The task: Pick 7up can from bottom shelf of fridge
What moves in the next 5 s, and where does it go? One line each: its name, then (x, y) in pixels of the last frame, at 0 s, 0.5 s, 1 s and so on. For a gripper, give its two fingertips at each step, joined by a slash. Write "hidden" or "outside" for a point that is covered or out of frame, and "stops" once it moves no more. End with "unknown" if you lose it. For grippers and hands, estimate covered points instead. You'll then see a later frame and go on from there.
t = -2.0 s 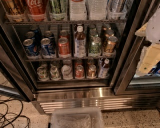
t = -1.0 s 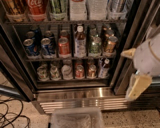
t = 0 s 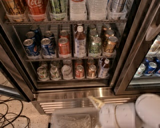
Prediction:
robot gripper: (89, 97)/(92, 127) (81, 106)/(80, 127) (73, 115)/(68, 127) (71, 108)/(60, 127) (69, 106)/(57, 127) (69, 101)/(55, 127) (66, 92)/(51, 127) (61, 94)/(45, 127) (57, 96)/(40, 127) (59, 97)/(38, 124) (60, 98)/(36, 120)

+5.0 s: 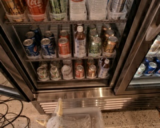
robot gripper: (60, 98)/(36, 120) (62, 98)/(38, 118) (62, 98)/(38, 117) (60, 97)/(37, 114) (54, 94)/(36, 106) (49, 93)/(36, 99) (48, 90)/(35, 95) (47, 86)/(34, 91) (46, 82)/(33, 87) (45, 81)/(32, 84) (45, 79)/(32, 82)

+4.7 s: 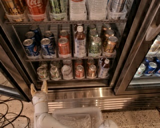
robot gripper: (45, 80)/(32, 84) (45, 78)/(31, 82) (46, 77)/(30, 80) (47, 77)/(30, 80) (47, 76)/(30, 80) (46, 76)/(30, 80) (46, 76)/(32, 79) (49, 75)/(35, 78) (51, 74)/(35, 77) (52, 73)/(35, 76) (52, 72)/(35, 74)

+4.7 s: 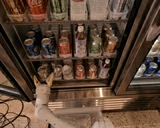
7up can: (43, 73) (43, 73) (42, 73) (42, 73) (43, 72) (42, 73) (38, 73) (36, 77) (41, 84) (49, 93) (54, 99)
7up can: (44, 66) (44, 66) (44, 66) (44, 66) (44, 66) (44, 67) (44, 69) (43, 72) stops
robot gripper: (53, 73)/(34, 75) (51, 72)/(35, 73) (50, 70)/(35, 71) (49, 69)/(36, 70) (49, 69)/(37, 71) (48, 70)/(36, 72) (45, 69)/(32, 72) (45, 72)/(30, 76) (49, 78)/(35, 84) (56, 86)/(44, 96) (60, 93)/(50, 103)

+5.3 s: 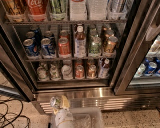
7up can: (56, 103) (63, 102) (69, 101) (73, 101) (72, 100) (73, 99) (76, 98) (78, 99) (76, 102) (77, 102) (82, 95)
robot gripper: (63, 96)/(54, 106) (69, 95)/(59, 105) (74, 95)/(65, 104) (77, 95)/(69, 103) (76, 94)/(67, 102) (77, 94)/(67, 101) (80, 93)/(69, 99) (81, 94)/(70, 100) (79, 96)/(68, 105) (79, 96)/(68, 107) (85, 88)/(74, 100)

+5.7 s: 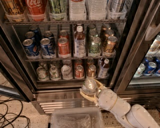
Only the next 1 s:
7up can: (90, 86) (90, 77) (90, 70)
robot gripper: (92, 79)/(80, 90) (95, 72)/(82, 81) (95, 65)/(82, 76)

